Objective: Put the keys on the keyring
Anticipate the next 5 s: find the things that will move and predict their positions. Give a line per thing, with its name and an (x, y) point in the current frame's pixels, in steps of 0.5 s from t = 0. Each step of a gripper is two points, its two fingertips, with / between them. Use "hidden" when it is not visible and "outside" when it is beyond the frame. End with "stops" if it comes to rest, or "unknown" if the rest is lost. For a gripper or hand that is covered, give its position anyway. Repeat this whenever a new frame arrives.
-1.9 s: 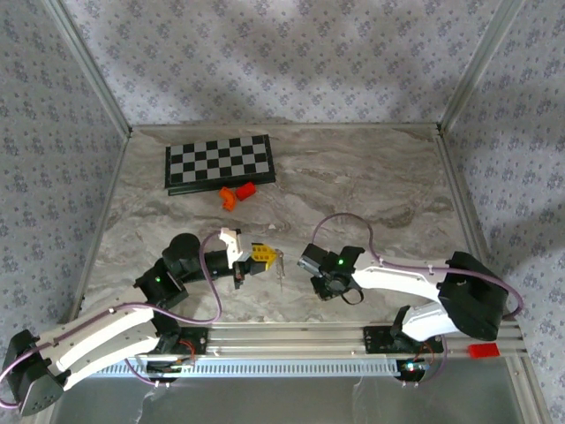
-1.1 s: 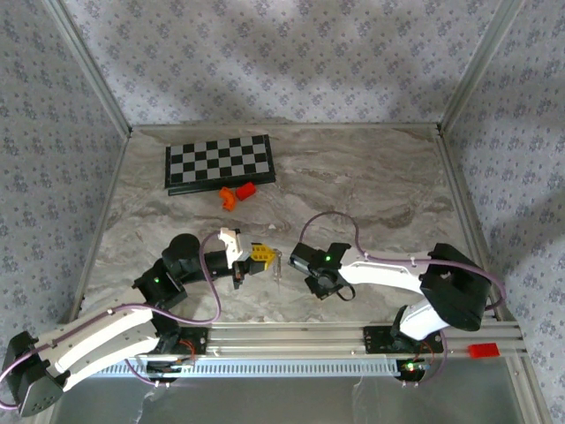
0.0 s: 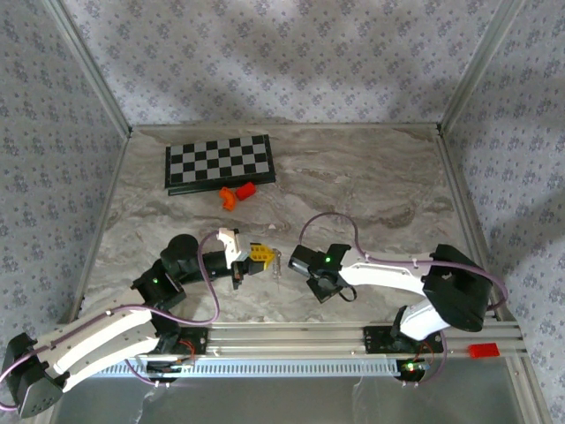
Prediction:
metal keyring holder: (277, 268) (278, 273) (282, 279) stops
key with red tag: hidden (311, 276) (301, 274) (294, 269) stops
robot's left gripper: (274, 253)/(274, 253) (275, 259)/(275, 259) (279, 263)/(279, 263) (282, 265)/(282, 265) stops
robot's right gripper: (328, 286)/(328, 286) (312, 269)/(312, 269) (298, 266)/(298, 265) (298, 265)/(298, 264) (296, 265)/(296, 265) (294, 265)/(294, 265) (297, 265)/(297, 265) (296, 264)/(296, 264) stops

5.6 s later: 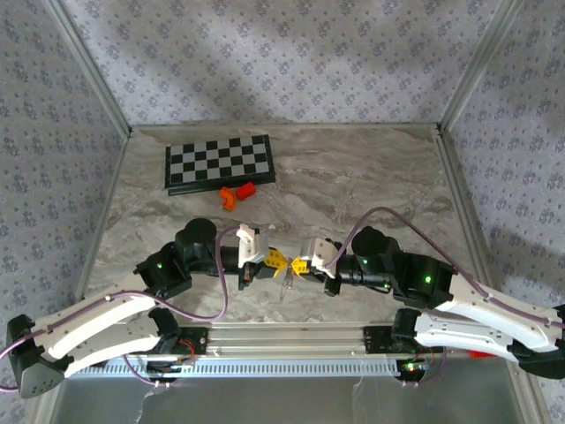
robot's left gripper: (287, 262)/(287, 262) (288, 262)/(288, 262) (289, 260)/(289, 260) (289, 260)/(289, 260) (289, 256)/(289, 256) (286, 250)/(286, 250) (284, 250)/(284, 250) (283, 255)/(283, 255) (285, 256)/(285, 256) (285, 257)/(285, 257) (283, 251)/(285, 258)
robot's right gripper: (293, 266)/(294, 266) (295, 267)/(295, 267) (296, 264)/(296, 264) (296, 264)/(296, 263) (297, 263)/(297, 263) (299, 268)/(302, 258) (301, 257)/(306, 246) (291, 261)/(294, 250) (290, 261)/(292, 253) (290, 258)/(290, 258) (288, 256)/(288, 255)

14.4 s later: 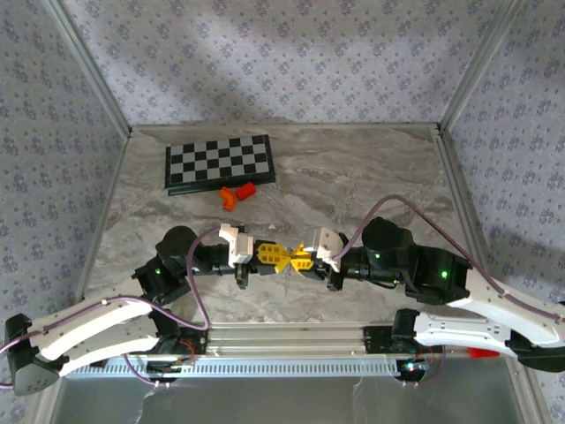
metal keyring holder: (287, 277) (290, 280) (282, 282) (267, 286) (273, 286) (279, 285) (282, 284) (281, 281) (282, 279) (285, 278) (295, 279)
robot's right gripper: (292, 261)/(293, 255) (296, 264)/(298, 256) (295, 261)/(295, 261) (287, 268)/(287, 268) (290, 275)/(290, 270) (299, 272)/(301, 258) (292, 265)/(292, 263) (294, 263)/(294, 263) (294, 262)/(294, 261) (296, 261)/(297, 256) (298, 265)/(299, 259)

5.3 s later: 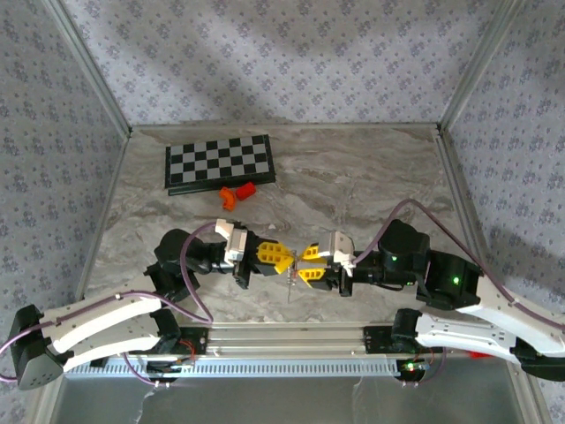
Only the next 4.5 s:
metal keyring holder: (291, 277) (287, 284) (282, 281) (276, 281) (268, 283) (290, 284) (284, 284) (282, 279) (284, 276) (294, 285)
key with red tag: (294, 272) (298, 277) (296, 280) (294, 282) (293, 284) (300, 282) hidden hidden hidden (300, 274)
robot's left gripper: (293, 255)/(293, 255) (293, 267)/(293, 267) (294, 267)/(294, 267) (295, 269)/(295, 269) (299, 273)/(299, 273) (297, 269)/(297, 269) (298, 263)/(298, 263) stops
robot's right gripper: (298, 271)/(299, 259) (303, 275)/(304, 260) (297, 276)/(297, 270) (295, 276)/(295, 275) (294, 277)/(294, 277) (298, 277)/(298, 265) (301, 267)/(303, 256) (301, 273)/(302, 261) stops

